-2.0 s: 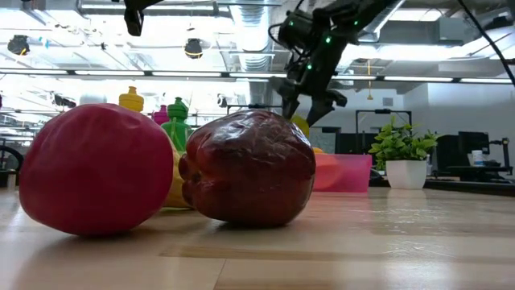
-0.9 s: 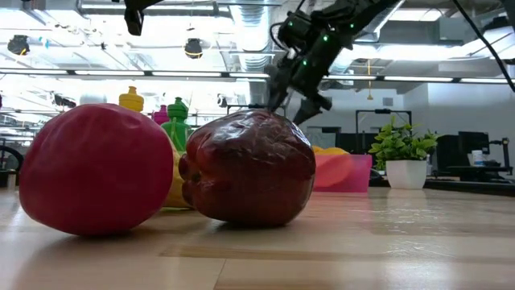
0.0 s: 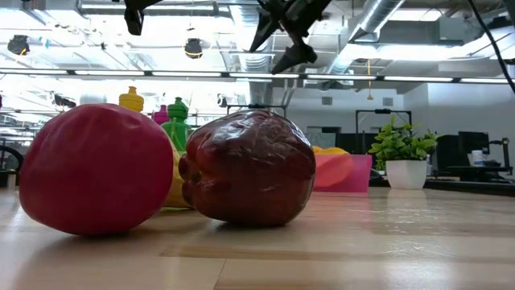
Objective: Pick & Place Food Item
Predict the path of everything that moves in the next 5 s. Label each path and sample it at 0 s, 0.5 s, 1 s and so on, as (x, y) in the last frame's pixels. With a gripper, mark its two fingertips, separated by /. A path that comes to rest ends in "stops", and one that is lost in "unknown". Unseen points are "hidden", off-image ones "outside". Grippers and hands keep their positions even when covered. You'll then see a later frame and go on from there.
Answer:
dark red apple: (248, 168) (248, 168) (248, 168) (248, 168) (248, 168) (248, 168) (248, 168) (248, 168) (241, 168) stops
robot's left gripper: outside outside outside outside outside outside outside (188, 6)/outside (188, 9)/(188, 4) stops
robot's right gripper: (251, 52)/(272, 74) (261, 49)/(284, 73) (259, 18)/(285, 50) (260, 11)/(285, 44) (246, 4)/(271, 39) outside/(240, 13) outside/(267, 23) (200, 70)/(280, 107) (203, 53)/(280, 88) (232, 64)/(311, 92) (231, 68)/(311, 99)

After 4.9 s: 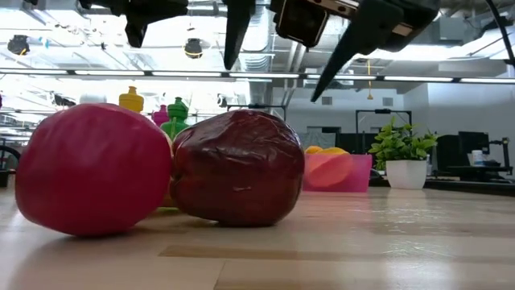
dark red apple: (237, 168) (237, 168) (237, 168) (237, 168) (237, 168) (221, 167) (196, 166) (226, 133) (277, 70) (289, 65) (290, 85)
round bright red fruit: (93, 169) (93, 169) (93, 169) (93, 169) (93, 169) (47, 167) (0, 166) hidden hidden hidden hidden
robot's left gripper: (188, 10)/(188, 5) (188, 10)/(188, 5) (188, 10)/(188, 5) (188, 10)/(188, 5) (186, 20)/(186, 15) stops
robot's right gripper: (232, 67)/(313, 97) (233, 73)/(308, 103) (222, 66)/(294, 104) (225, 86)/(298, 116) (227, 119)/(307, 155) (177, 150)/(258, 198) (177, 143)/(242, 184) (204, 122)/(268, 151) (255, 55)/(302, 70) (267, 56)/(300, 63) (274, 82)/(299, 84)

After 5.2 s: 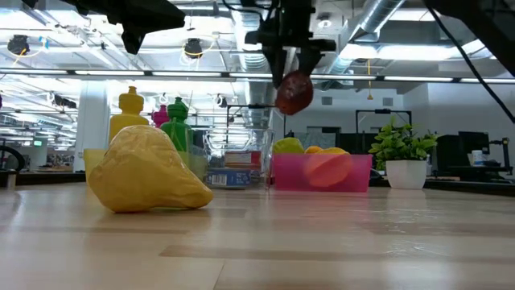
dark red apple: (295, 93) (306, 105) (319, 121) (315, 127) (314, 129) (319, 146) stops
robot's right gripper: (279, 89)/(300, 90) (289, 97)/(306, 94) (305, 122)/(320, 114) (304, 128)/(317, 121) (300, 129)/(314, 121) (301, 124)/(319, 115) (275, 80)/(294, 79) (266, 61)/(286, 65) (262, 31)/(288, 46) (271, 30)/(281, 36) (273, 44)/(274, 44)

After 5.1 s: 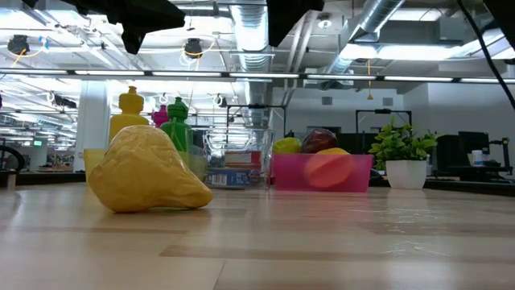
robot's left gripper: (185, 23)/(185, 18) (185, 23)/(185, 18) (184, 28)/(184, 23) (182, 33)/(182, 29) (182, 33)/(182, 28) (182, 32)/(182, 27) (183, 32)/(183, 27) (202, 46)/(202, 46) (187, 31)/(187, 31) (197, 1)/(197, 1) outside
robot's right gripper: (273, 47)/(274, 47) (273, 67)/(273, 67) (237, 42)/(237, 42) (244, 6)/(244, 6) (230, 25)/(230, 25) (277, 24)/(277, 24) (324, 17)/(324, 17) outside (374, 2)/(374, 2) (373, 29)/(373, 29) (384, 25)/(384, 25)

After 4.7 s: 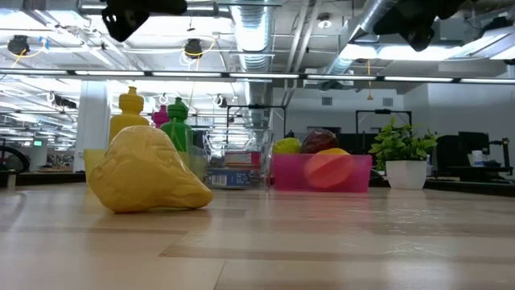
yellow pear: (146, 172) (146, 172) (146, 172) (146, 172) (146, 172) (146, 172) (146, 172) (147, 172) (148, 172) (180, 114) (217, 45)
robot's left gripper: (187, 10)/(187, 10) outside (162, 18)/(160, 11) (167, 37)/outside (168, 45)/outside (166, 88)/(147, 36) (171, 160)/(145, 144) (166, 175)/(143, 163) (165, 174)/(146, 165) (189, 141)/(180, 114) (220, 53)/(230, 7)

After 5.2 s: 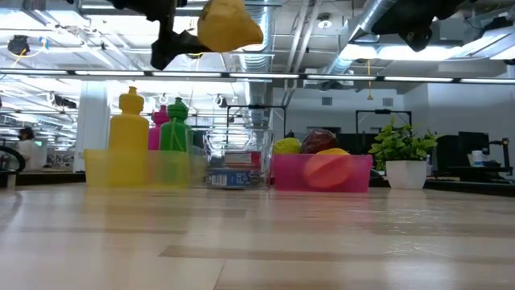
yellow pear: (228, 25) (237, 33) (231, 56) (232, 60) (238, 58) (256, 49) (265, 44) (266, 47) (266, 52) (269, 48) (270, 47)
robot's left gripper: (225, 48)/(238, 3) (235, 53)/(247, 14) (228, 72)/(241, 42) (221, 80)/(235, 53) (239, 77)/(247, 47) (263, 65)/(268, 33) (264, 63)/(268, 31) (266, 65)/(269, 33) (266, 70)/(269, 40) (271, 66)/(274, 35) (271, 66)/(274, 35)
robot's right gripper: (374, 29)/(374, 29) (350, 31)/(350, 31) (338, 24)/(338, 24) (337, 55)/(337, 55) (315, 62)/(315, 62) (307, 54)/(307, 54) (304, 47)/(304, 46) (293, 56)/(292, 46) (275, 71)/(276, 50) (274, 68)/(275, 49) (274, 62)/(274, 57)

